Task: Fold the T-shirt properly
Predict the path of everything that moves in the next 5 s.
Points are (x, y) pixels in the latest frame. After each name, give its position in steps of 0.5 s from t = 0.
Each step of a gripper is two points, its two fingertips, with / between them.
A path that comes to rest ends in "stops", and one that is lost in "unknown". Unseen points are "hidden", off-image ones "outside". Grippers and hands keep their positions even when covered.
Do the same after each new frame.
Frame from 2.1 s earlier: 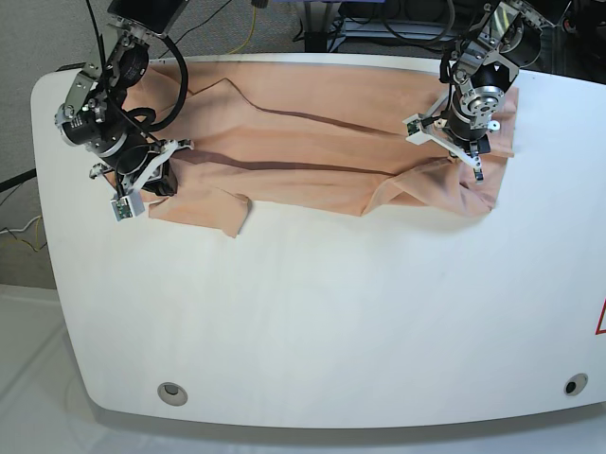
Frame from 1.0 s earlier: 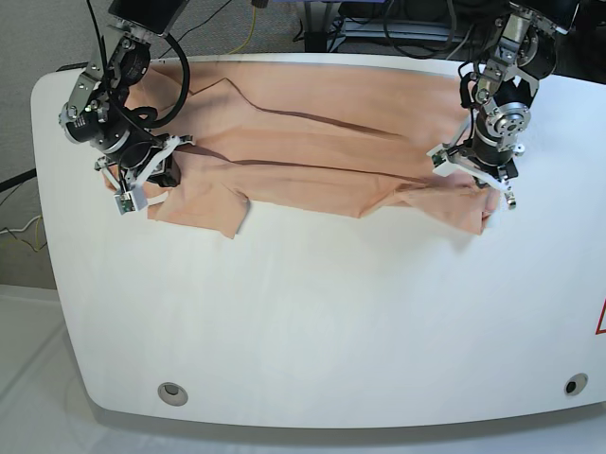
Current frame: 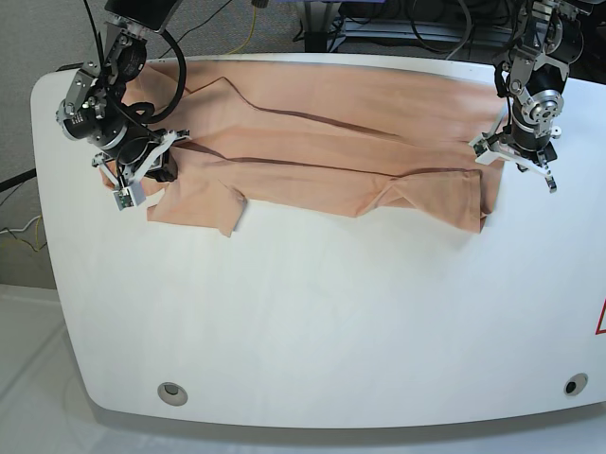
robot's left gripper: (520, 171)/(519, 168) (509, 205)/(492, 175) (487, 230)/(464, 202) (491, 225)/(465, 200) (488, 218)/(463, 194) (488, 218)/(462, 193) (488, 217)/(462, 193) (488, 217)/(462, 192) (488, 217)/(462, 193) (484, 235)/(458, 210) (487, 251)/(461, 226)
robot's right gripper: (173, 178)/(170, 178) (182, 182)/(157, 188) (180, 187)/(146, 195) (169, 184)/(135, 192) (185, 194)/(151, 200) (193, 194)/(161, 199) (200, 191)/(169, 195) (203, 194)/(202, 194) (194, 197)/(192, 198) (202, 175)/(201, 176) (224, 151)/(223, 151)

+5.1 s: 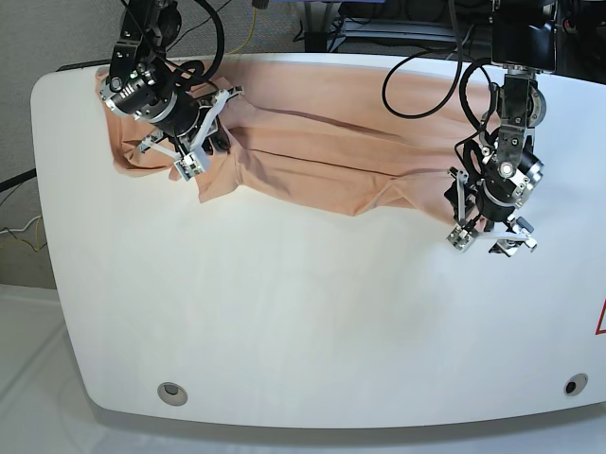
peach T-shirt: (308, 133) (304, 127) (300, 121) (296, 121) (292, 120) stops
robot's left gripper: (487, 250)/(460, 225) (487, 248)/(461, 223) (487, 241)/(461, 216) (487, 241)/(461, 216) (487, 241)/(461, 216) (487, 241)/(461, 216) (492, 262)/(464, 236) (464, 230)/(438, 203) (436, 196)/(431, 191) (429, 179)/(428, 178) (414, 163)/(413, 163)
robot's right gripper: (225, 146)/(224, 147) (215, 125)/(213, 126) (180, 115)/(179, 115) (178, 112)/(177, 113) (171, 105)/(164, 108) (199, 98)/(149, 118) (191, 133)/(142, 151) (161, 137)/(113, 153) (118, 123)/(117, 123) (125, 106)/(124, 107) (146, 91)/(145, 91)

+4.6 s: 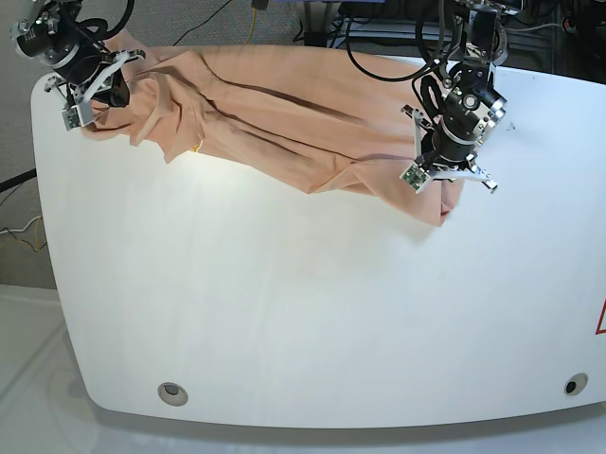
peach T-shirt: (291, 120) (291, 120) (290, 126) (291, 131) (295, 131) (301, 128) (308, 127) (312, 127) (315, 133) (317, 144) (321, 158)
robot's left gripper: (428, 175)/(427, 174) (413, 160)/(412, 159) (405, 166)/(404, 166) (409, 171)/(408, 171) (426, 174)/(426, 173) stops
robot's right gripper: (125, 102)/(124, 103) (149, 92)/(148, 92) (152, 100)/(151, 100) (171, 141)/(170, 141) (199, 156)/(198, 157) (194, 138)/(193, 138) (169, 120)/(168, 120) (171, 93)/(170, 93) (180, 111)/(179, 111) (192, 133)/(191, 133) (196, 165)/(195, 165)

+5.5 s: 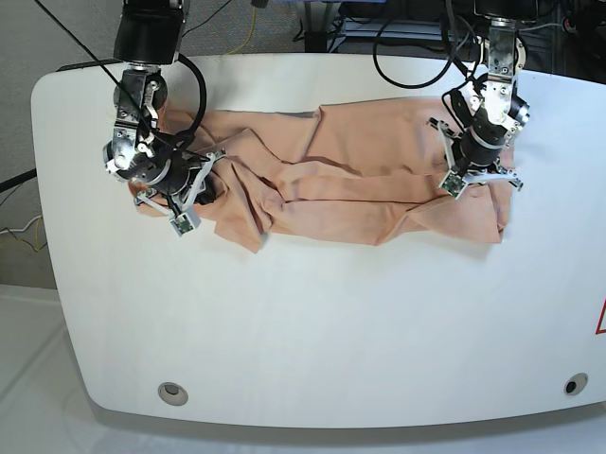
peach T-shirt: (326, 172) (327, 177) (326, 186) (324, 197) (316, 195) (311, 192) stops
robot's left gripper: (456, 177)/(455, 177) (475, 188)/(475, 188) (476, 204)/(475, 203) (472, 212)/(472, 212) (465, 215)/(464, 215) (464, 224)/(463, 224) (486, 250)/(452, 227) (488, 258)/(455, 235) (489, 257)/(456, 234) (493, 254)/(460, 231) (493, 253)/(460, 230)
robot's right gripper: (209, 186)/(208, 187) (213, 195)/(212, 195) (205, 204)/(204, 204) (203, 219)/(202, 219) (198, 219)/(197, 220) (182, 219)/(181, 219) (183, 223)/(170, 228) (199, 234)/(173, 244) (242, 236)/(217, 247) (252, 231)/(228, 240) (245, 226)/(221, 236)

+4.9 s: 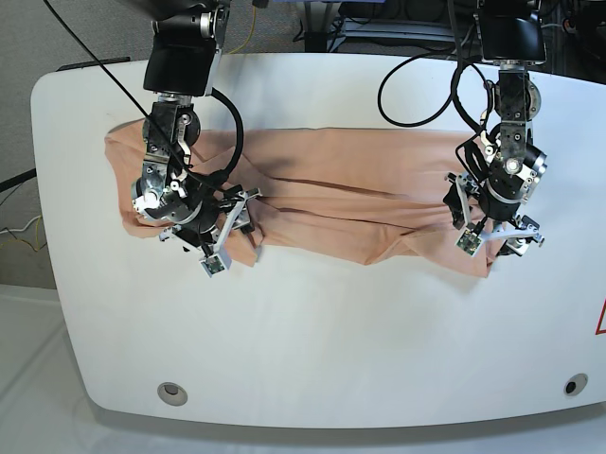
peach T-shirt: (311, 192) (312, 192) (313, 191) (309, 188) (307, 186) (304, 183) (303, 179) stops
robot's left gripper: (493, 253)/(460, 230) (491, 246)/(459, 223) (491, 246)/(459, 223) (491, 247)/(459, 224) (491, 247)/(459, 223) (491, 247)/(458, 223) (490, 246)/(458, 223) (489, 241)/(457, 217) stops
robot's right gripper: (248, 228)/(224, 238) (246, 223)/(229, 230) (238, 227)/(236, 228) (221, 239)/(219, 239) (230, 212)/(228, 213) (232, 182)/(230, 183) (230, 170)/(229, 171) (237, 162)/(206, 176) (248, 164)/(195, 188) (223, 170)/(169, 191) (195, 168)/(142, 189)

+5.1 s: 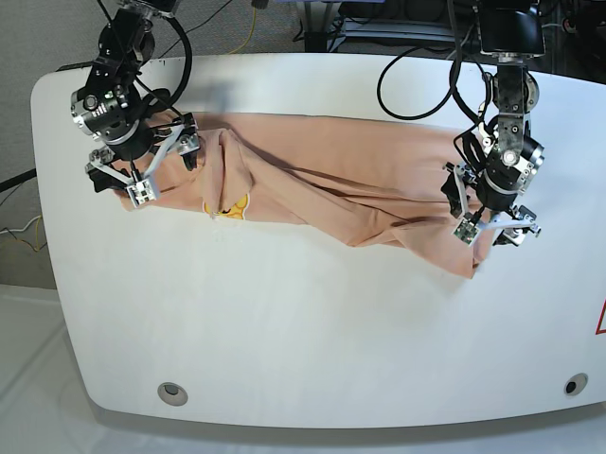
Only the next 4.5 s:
robot's left gripper: (490, 242)/(458, 219) (492, 255)/(459, 232) (491, 246)/(459, 224) (489, 237)/(459, 216) (480, 244)/(450, 222) (475, 251)/(446, 228) (478, 261)/(451, 235) (475, 263)/(449, 237) (468, 263)/(442, 237) (477, 269)/(448, 245)
robot's right gripper: (191, 168)/(138, 188) (201, 173)/(148, 193) stops

